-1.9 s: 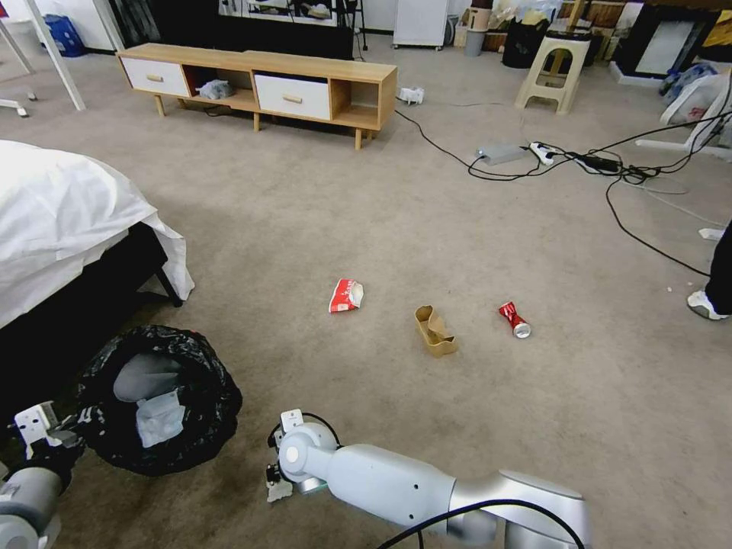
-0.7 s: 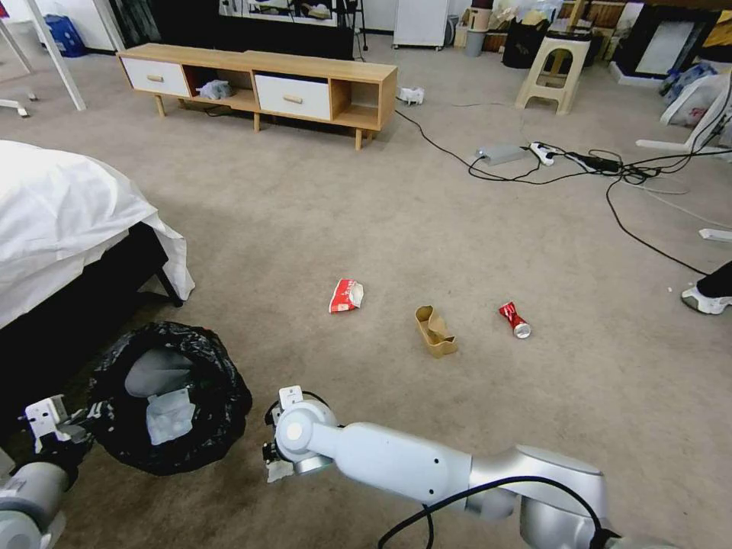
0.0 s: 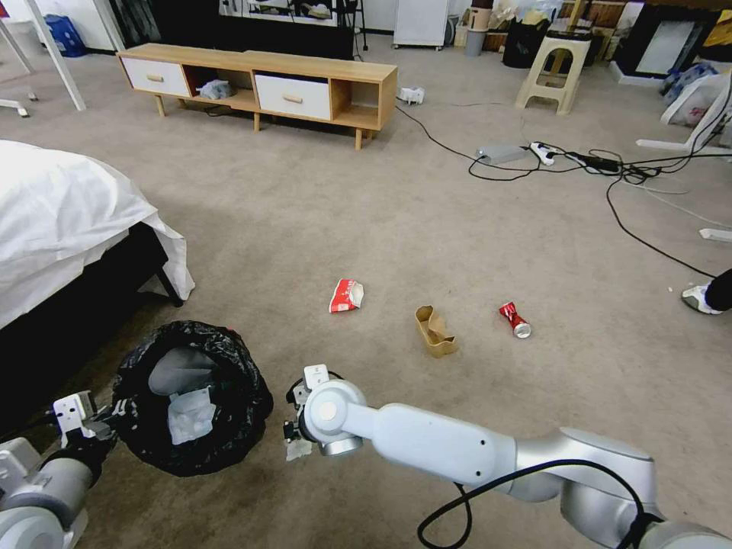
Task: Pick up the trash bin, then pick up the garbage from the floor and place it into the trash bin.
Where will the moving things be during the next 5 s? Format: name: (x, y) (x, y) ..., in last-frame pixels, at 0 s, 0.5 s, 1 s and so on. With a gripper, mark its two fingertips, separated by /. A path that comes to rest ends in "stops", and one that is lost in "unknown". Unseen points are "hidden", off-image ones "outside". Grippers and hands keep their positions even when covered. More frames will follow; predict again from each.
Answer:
trash bin with black liner: (192, 398) (217, 392) (229, 393) (241, 396) (251, 403) (258, 408) (265, 413) stops
crumpled white tissue: (300, 448) (324, 430) (349, 404) (357, 378) (345, 354) (336, 339) (312, 360) (303, 372) (292, 383) (281, 394) (269, 405)
robot's left gripper: (139, 387)/(140, 387) (165, 380)/(165, 380) (182, 378)/(183, 378) (187, 381)/(187, 381) (198, 390)/(199, 390) (206, 395)/(207, 395) (214, 399)/(215, 399) (210, 398)/(211, 398) (217, 398)/(217, 398) stops
robot's right gripper: (297, 432)/(297, 432) (324, 416)/(323, 416) (360, 392)/(360, 392) (364, 364)/(364, 365) (346, 339)/(346, 339) (341, 322)/(340, 322) (311, 345)/(310, 346) (307, 357)/(307, 357) (281, 364)/(281, 365) (269, 381)/(269, 381) (271, 387)/(271, 388)

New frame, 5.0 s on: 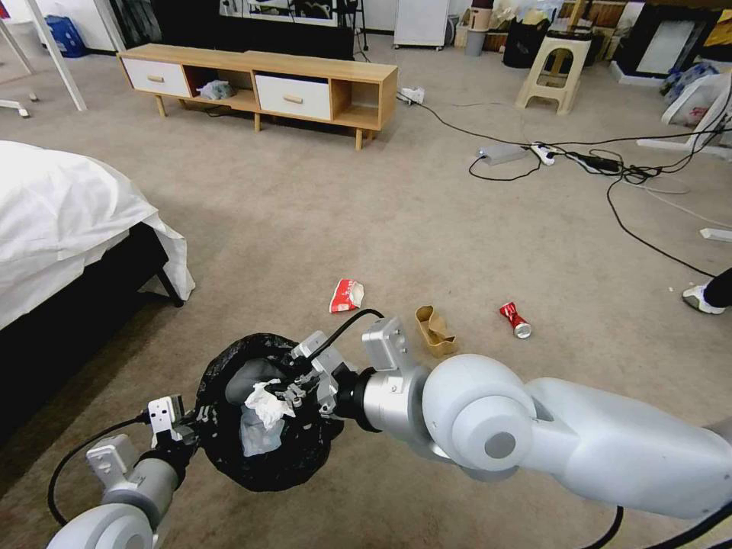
trash bin with black liner: (269, 412) (269, 412) (270, 413) (270, 413) (270, 414) (271, 409) (277, 404) (294, 403) (307, 406) stops
crumpled white tissue: (269, 405) (268, 413) (266, 422) (265, 430) (266, 428) (268, 422) (274, 416) (289, 413) (304, 417) stops
crushed brown paper container: (436, 332) (436, 332) (436, 332) (436, 332) (436, 332) (436, 332) (436, 332) (436, 332) (436, 332) (428, 331) (417, 329)
robot's left gripper: (218, 395)/(219, 395) (219, 395)/(220, 395) (218, 394)/(219, 394) (218, 395)/(219, 395) (219, 396)/(220, 396) (219, 387)/(220, 387) (227, 379)/(228, 379) (246, 375)/(246, 375) (263, 377)/(264, 377) (255, 378)/(255, 378) (255, 376)/(256, 376)
robot's right gripper: (271, 387)/(271, 388) (272, 387)/(268, 390) (287, 379)/(256, 403) (297, 372)/(255, 405) (301, 359)/(258, 391) (341, 328)/(294, 356) (425, 314)/(379, 334) (510, 317)/(459, 330) (555, 332)/(500, 339) (552, 329)/(497, 336) (550, 326)/(494, 335)

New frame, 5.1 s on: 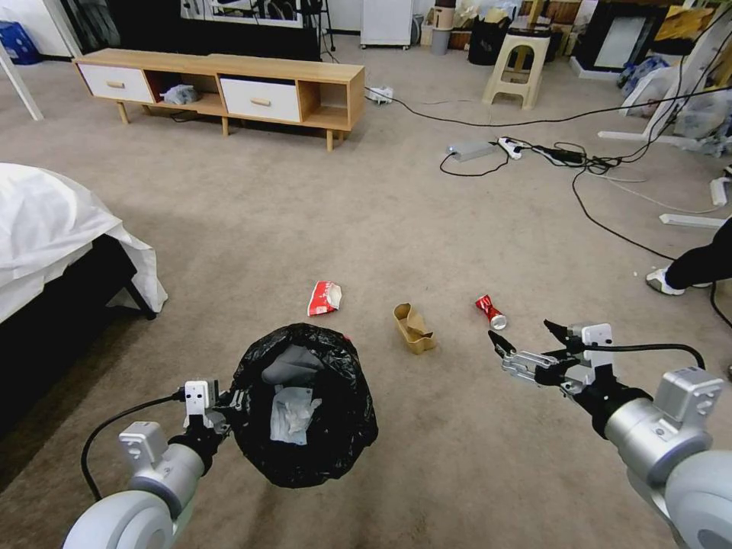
trash bin with black liner: (303, 405) (301, 404) (300, 403) (299, 403) (299, 403) (294, 402) (283, 400) (271, 398) (259, 400) (247, 406) (253, 411)
crumpled white tissue: (299, 414) (296, 413) (294, 412) (293, 412) (293, 412) (288, 411) (277, 409) (265, 407) (254, 410) (242, 416) (247, 420)
crushed brown paper container: (414, 328) (414, 334) (415, 341) (418, 365) (425, 407) (429, 426) (430, 432) (431, 438) stops
robot's left gripper: (255, 376)/(255, 376) (253, 375)/(253, 375) (249, 375)/(250, 375) (249, 375)/(250, 375) (250, 376)/(250, 376) (247, 375)/(248, 375) (245, 375)/(245, 375) (239, 374)/(239, 374) (199, 378)/(200, 378) (193, 388)/(193, 388) (201, 391)/(202, 391)
robot's right gripper: (549, 325)/(493, 333) (536, 319)/(482, 333) (533, 320)/(479, 335) (532, 319)/(479, 334) (534, 316)/(480, 331) (535, 313)/(481, 328) (533, 313)/(480, 328) (533, 313)/(481, 330) (500, 343)/(457, 361) (460, 379)/(421, 394) (460, 395)/(421, 407)

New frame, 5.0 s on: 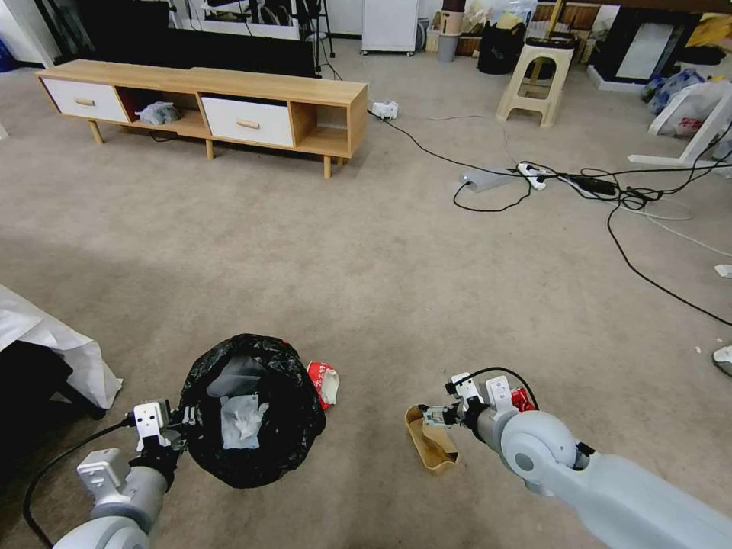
crushed brown paper container: (431, 440) (431, 440) (431, 440) (431, 440) (431, 440) (432, 440) (434, 438) (435, 439) (437, 436) (440, 414) (453, 363)
robot's right gripper: (460, 395)/(421, 407) (456, 409)/(416, 418) (437, 411)/(398, 420) (443, 413)/(405, 423) (445, 426)/(407, 434) (449, 431)/(411, 439) (437, 435)/(419, 439) (429, 437)/(429, 437) (428, 431)/(428, 431) (432, 410)/(432, 410) (443, 352)/(443, 353)

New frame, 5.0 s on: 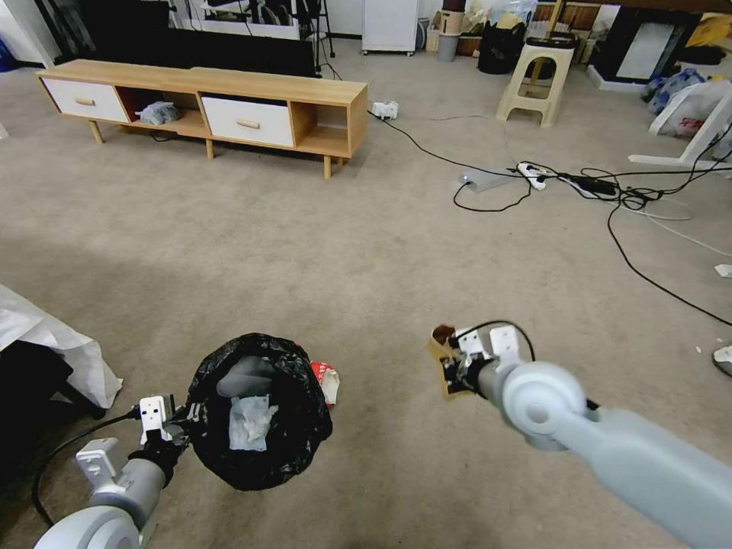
trash bin with black liner: (260, 412) (267, 417) (274, 421) (279, 425) (280, 426) (281, 426) (280, 422) stops
crumpled white tissue: (256, 421) (263, 426) (269, 431) (274, 435) (276, 435) (277, 435) (276, 433) (276, 431) (277, 431) (278, 433) hidden
crushed brown paper container: (453, 363) (423, 328) (393, 293) (353, 283) (297, 311) (252, 339) (254, 361) (260, 368) (263, 372) (266, 383) (278, 399)
robot's left gripper: (210, 391)/(211, 391) (222, 395)/(223, 395) (225, 396)/(226, 396) (230, 397)/(231, 397) stops
robot's right gripper: (443, 352)/(443, 353) (445, 280)/(445, 280) (407, 263)/(407, 263) (348, 289)/(348, 289) (288, 327)/(287, 327) (252, 352)/(252, 353) (255, 379)/(255, 379) (263, 383)/(263, 384) (263, 385)/(263, 385) (265, 390)/(263, 398) (284, 368)/(268, 418)

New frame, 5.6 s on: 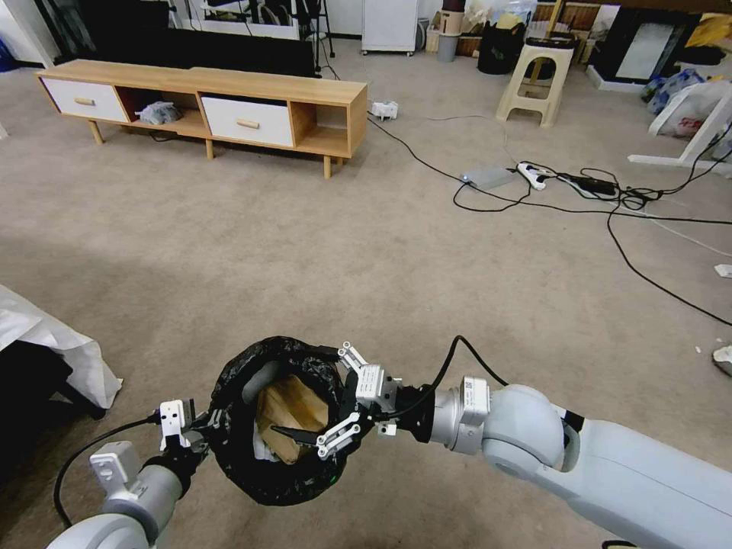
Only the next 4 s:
trash bin with black liner: (285, 421) (285, 421) (282, 420) (282, 414) (288, 409) (290, 408) stops
crushed brown paper container: (293, 419) (292, 420) (289, 419) (289, 412) (296, 408) (298, 407) stops
robot's left gripper: (234, 396)/(235, 396) (234, 396)/(235, 396) (233, 393)/(234, 393) (235, 386)/(235, 386) (244, 380)/(245, 380) stops
robot's right gripper: (302, 353)/(279, 429) (330, 329)/(305, 399) (394, 301)/(363, 359) (455, 303)/(420, 351) (504, 311)/(464, 349) (541, 321)/(498, 349) (536, 320)/(497, 334) (523, 331)/(487, 340) (537, 348)/(501, 354)

